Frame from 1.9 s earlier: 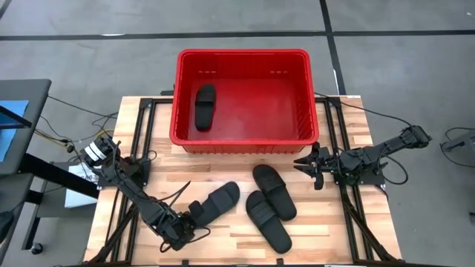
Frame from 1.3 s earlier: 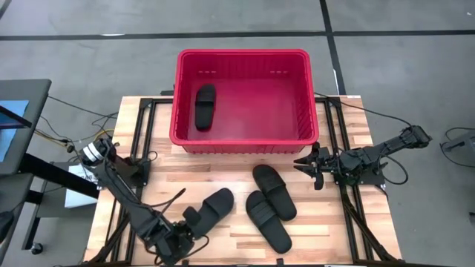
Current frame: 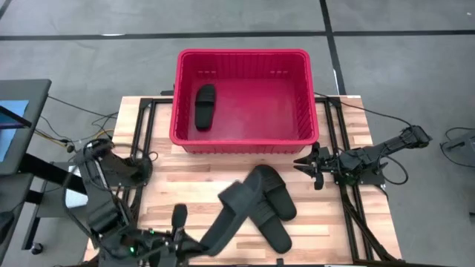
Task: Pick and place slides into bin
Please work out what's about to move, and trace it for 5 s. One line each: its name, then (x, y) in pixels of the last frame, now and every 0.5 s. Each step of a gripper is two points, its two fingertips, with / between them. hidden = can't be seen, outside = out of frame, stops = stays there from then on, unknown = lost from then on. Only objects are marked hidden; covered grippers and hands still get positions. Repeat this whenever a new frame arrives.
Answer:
black slide sandal: (232, 213) (229, 154) (219, 115) (217, 95) (221, 96) (223, 93) (227, 94) (229, 98) (227, 105) (226, 107) (223, 105)
robot's left gripper: (208, 251)/(208, 251) (215, 192)/(215, 192) (215, 146)/(215, 146) (221, 118)/(221, 118) (217, 121)/(217, 121) (227, 107)/(227, 107) (232, 104)/(232, 104) (231, 110)/(231, 110) (228, 116)/(228, 116) (226, 120)/(226, 120) (223, 115)/(223, 115)

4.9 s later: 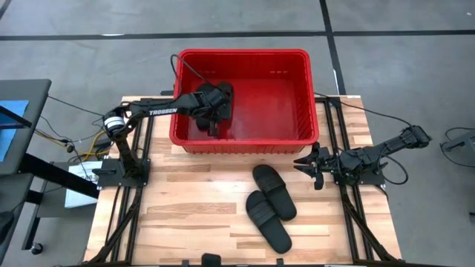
robot's left gripper: (223, 116)/(223, 116) (223, 115)/(223, 115) (223, 117)/(223, 117) (223, 117)/(223, 118) (221, 122)/(221, 123) (222, 120)/(222, 123) (221, 115)/(220, 122) (219, 113)/(218, 119) (224, 94)/(225, 101) (212, 77)/(212, 86) (169, 68)/(170, 78)

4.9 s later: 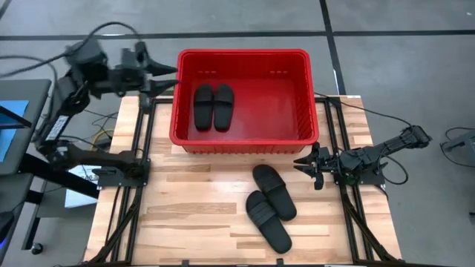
robot's left gripper: (177, 69)/(178, 79) (155, 82)/(157, 91) (158, 96)/(157, 104) (144, 86)/(144, 94) (173, 111)/(172, 119) (187, 120)/(188, 128) (187, 119)/(187, 127) (189, 120)/(189, 128) (190, 121)/(189, 129) (190, 125)/(190, 132) (201, 162)/(198, 170)
robot's right gripper: (293, 166)/(293, 162) (293, 166)/(293, 162) (293, 166)/(293, 162) (293, 165)/(293, 161) (293, 165)/(293, 161) (294, 166)/(293, 163) (307, 181)/(304, 177) (315, 196)/(313, 192) (311, 201)/(310, 196) (303, 200)/(303, 195) (303, 198)/(303, 194)

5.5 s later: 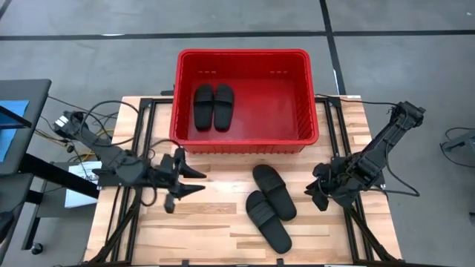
robot's left gripper: (207, 177)/(205, 186) (245, 184)/(247, 194) (266, 198)/(270, 207) (264, 209)/(269, 216) (258, 200)/(262, 205) (257, 196)/(261, 200) (256, 204)/(259, 209) (253, 198)/(256, 202) (253, 195)/(256, 199) stops
robot's right gripper: (305, 192)/(306, 189) (306, 191)/(307, 187) (313, 186)/(314, 182) stops

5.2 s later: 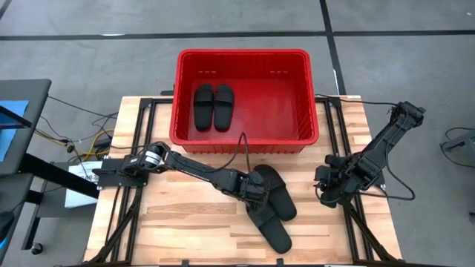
robot's left gripper: (250, 192)/(253, 196) (250, 191)/(253, 196) (251, 188)/(252, 195) (225, 187)/(224, 194) (190, 175)/(188, 182) (186, 173)/(183, 179) stops
robot's right gripper: (314, 186)/(314, 181) (311, 190)/(311, 185) (306, 188)/(307, 184) (286, 181)/(287, 177) (269, 206)/(269, 201) (280, 245)/(279, 239) (287, 253)/(285, 247) (286, 254)/(284, 248) (288, 258)/(284, 247) (290, 257)/(285, 245) (283, 246)/(281, 238)

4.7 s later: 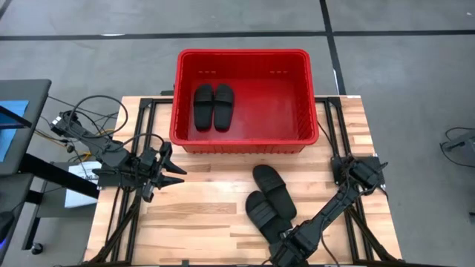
black slide sandal: (268, 222) (268, 222) (268, 221) (267, 220) (263, 214) (254, 201) (245, 188) (236, 181) (228, 177) (231, 167) (251, 114)
robot's right gripper: (289, 253)/(285, 243) (282, 243)/(280, 239) (284, 245)/(284, 245) (285, 247)/(285, 247) (286, 245)/(286, 245) (271, 228)/(271, 228) (261, 216)/(261, 216) (249, 191)/(249, 191) (240, 200)/(240, 200) (247, 198)/(247, 198) (260, 134)/(260, 134)

